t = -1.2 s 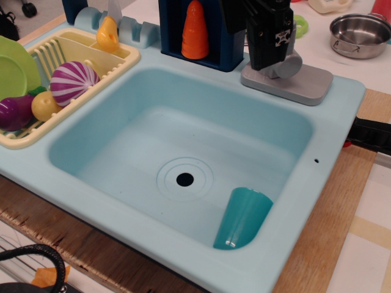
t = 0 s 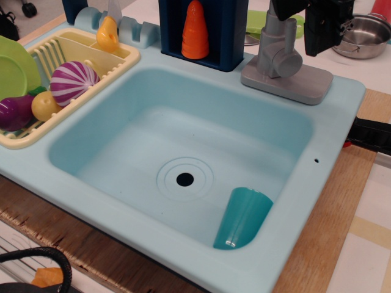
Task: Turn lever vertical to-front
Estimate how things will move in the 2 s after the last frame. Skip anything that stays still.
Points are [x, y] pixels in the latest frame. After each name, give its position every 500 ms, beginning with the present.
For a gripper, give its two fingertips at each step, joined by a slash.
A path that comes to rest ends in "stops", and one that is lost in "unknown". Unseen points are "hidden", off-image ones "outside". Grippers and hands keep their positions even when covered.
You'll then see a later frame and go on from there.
grey faucet lever: [288, 56] [287, 57] [286, 58] [284, 60] [279, 65]
black robot gripper: [312, 55]/[282, 20] [295, 58]/[272, 33] [279, 61]/[263, 47] [264, 67]/[254, 60] [252, 81]/[242, 74]

